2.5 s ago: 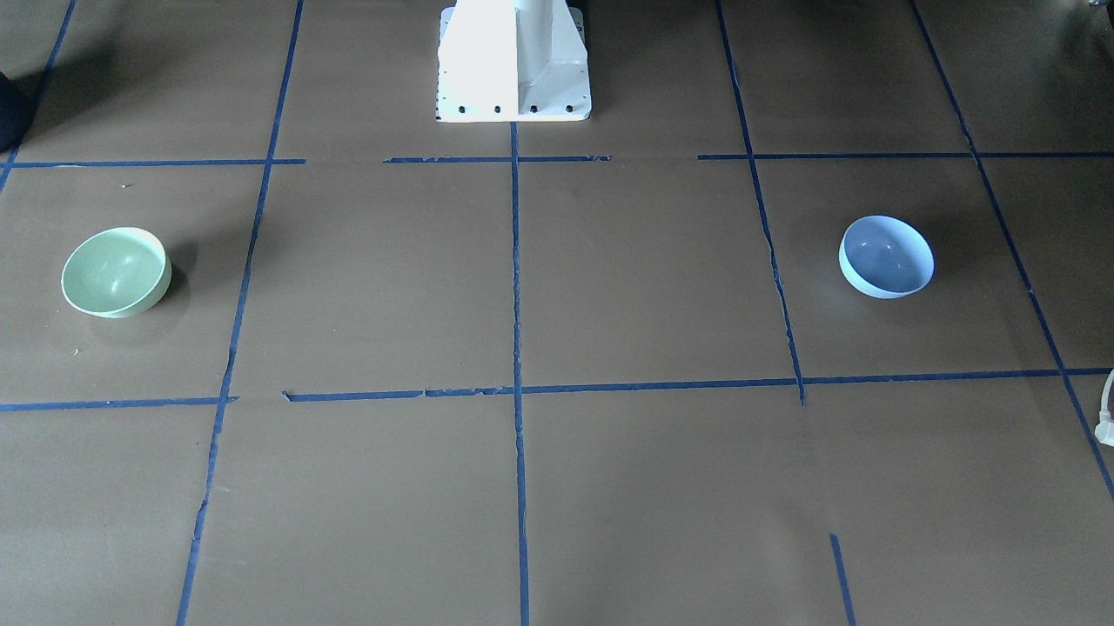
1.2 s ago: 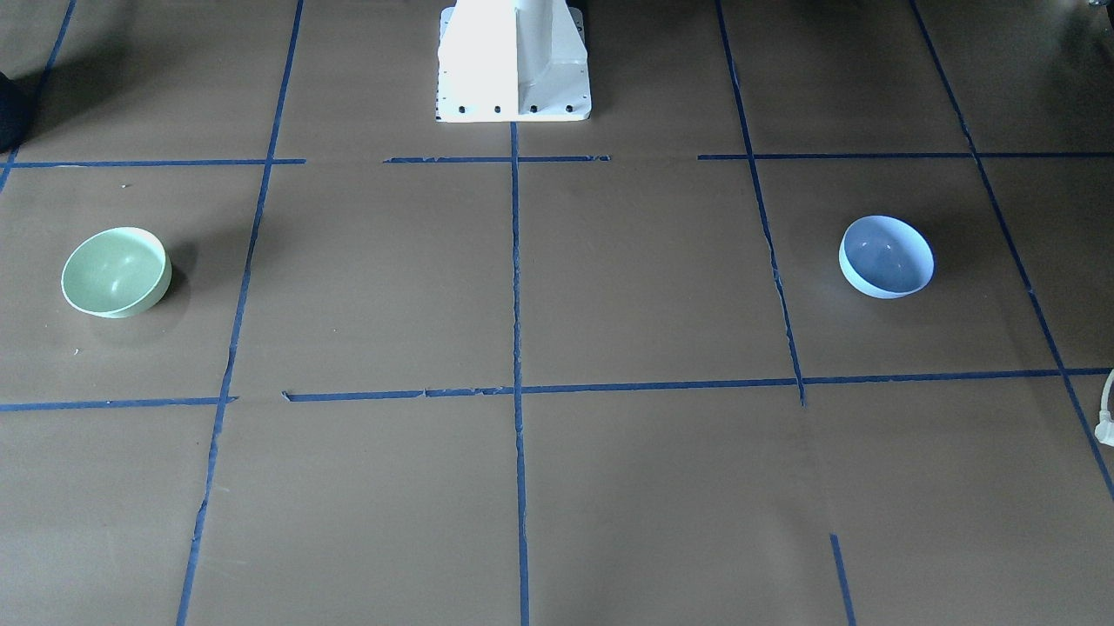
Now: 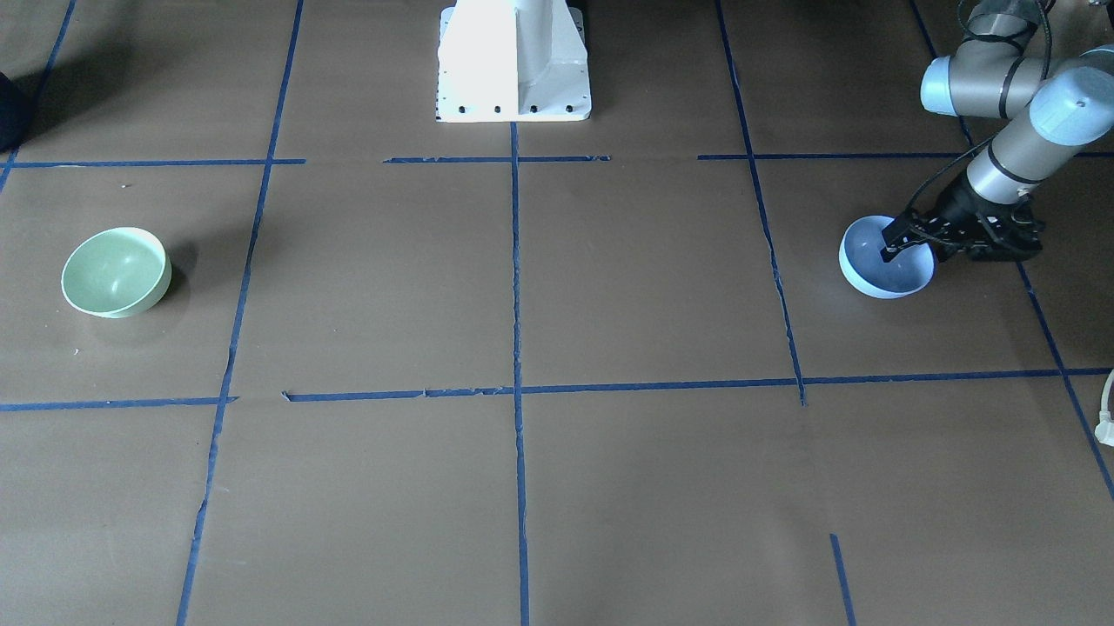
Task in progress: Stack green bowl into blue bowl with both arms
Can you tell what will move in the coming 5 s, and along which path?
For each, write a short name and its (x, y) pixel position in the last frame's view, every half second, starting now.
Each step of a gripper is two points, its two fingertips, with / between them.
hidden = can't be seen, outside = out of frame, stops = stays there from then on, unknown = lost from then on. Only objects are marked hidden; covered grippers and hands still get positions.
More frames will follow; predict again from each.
blue bowl: (886, 257) (872, 257) (770, 264) (659, 271) (548, 279) (523, 272) (513, 263) stops
robot's left gripper: (932, 259)/(881, 259) (898, 257)/(873, 257) (861, 256)/(856, 256) (690, 259)/(685, 260) (579, 279)/(575, 280) (557, 268)/(552, 268) (565, 268)/(538, 268) (668, 274)/(606, 274) (958, 286)/(883, 274) outside outside

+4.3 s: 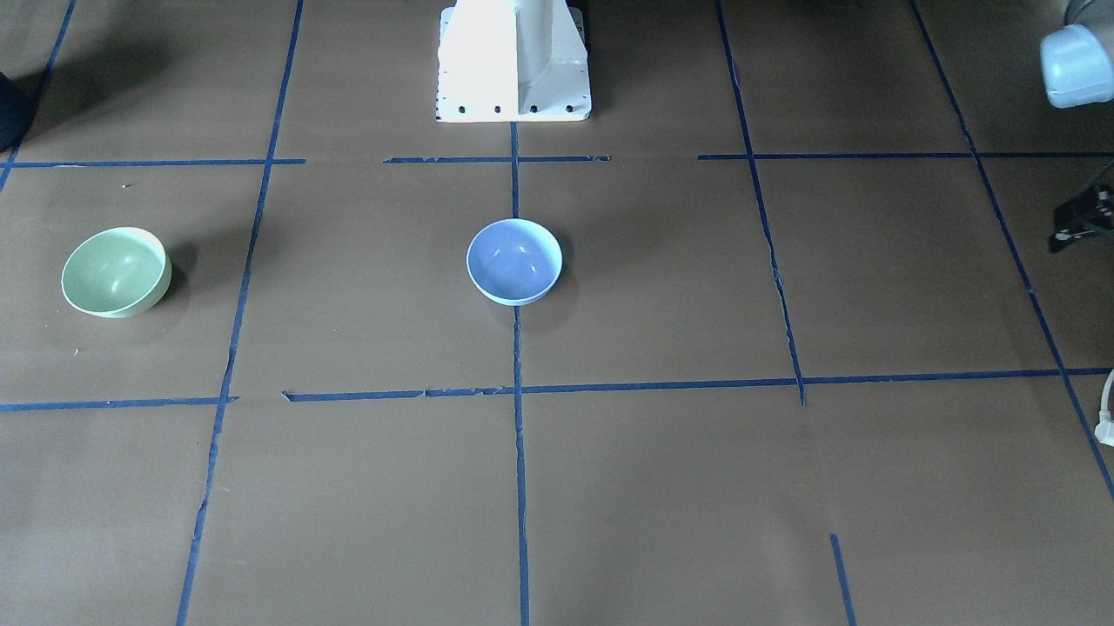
green bowl: (117, 273) (117, 273) (117, 273) (117, 273) (117, 273) (194, 267) (283, 260) (365, 257) (447, 254) (515, 253) (513, 255)
robot's left gripper: outside/(1045, 250) outside stops
robot's right gripper: outside outside (46, 292)/outside (104, 276)/(48, 282) (97, 276)/(73, 278) (110, 275)/(107, 275) (240, 268)/(237, 268) (440, 243)/(437, 242) (494, 243)/(491, 242) (480, 246)/(477, 246) (482, 246)/(472, 244)

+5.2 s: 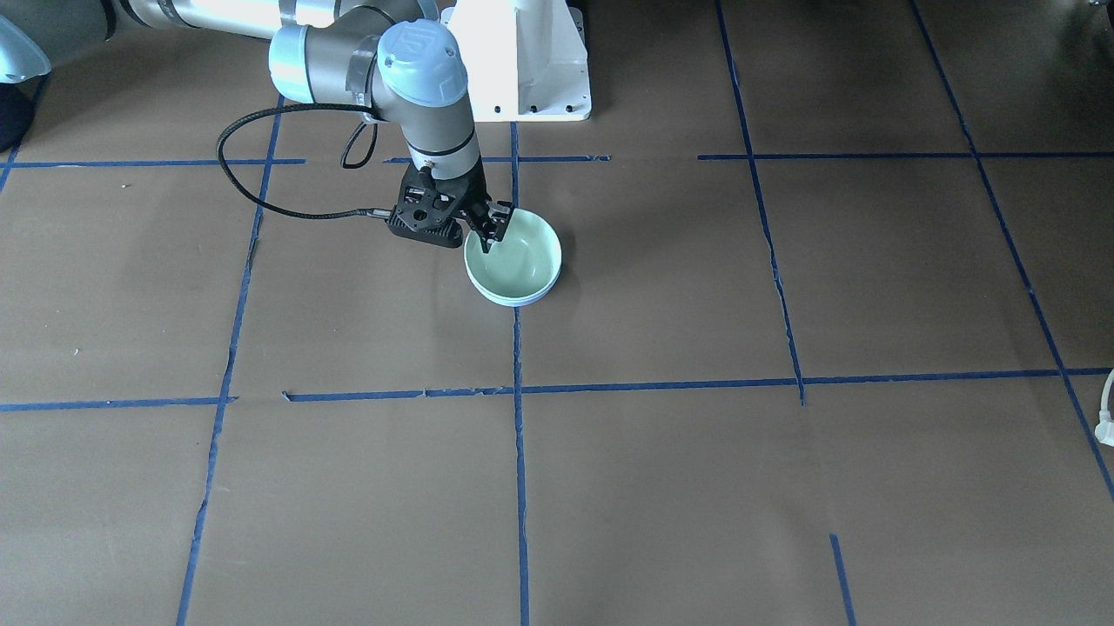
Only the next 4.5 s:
robot's right gripper: (490, 250)/(462, 244) (360, 308)/(289, 303) (9, 326)/outside outside outside outside stops

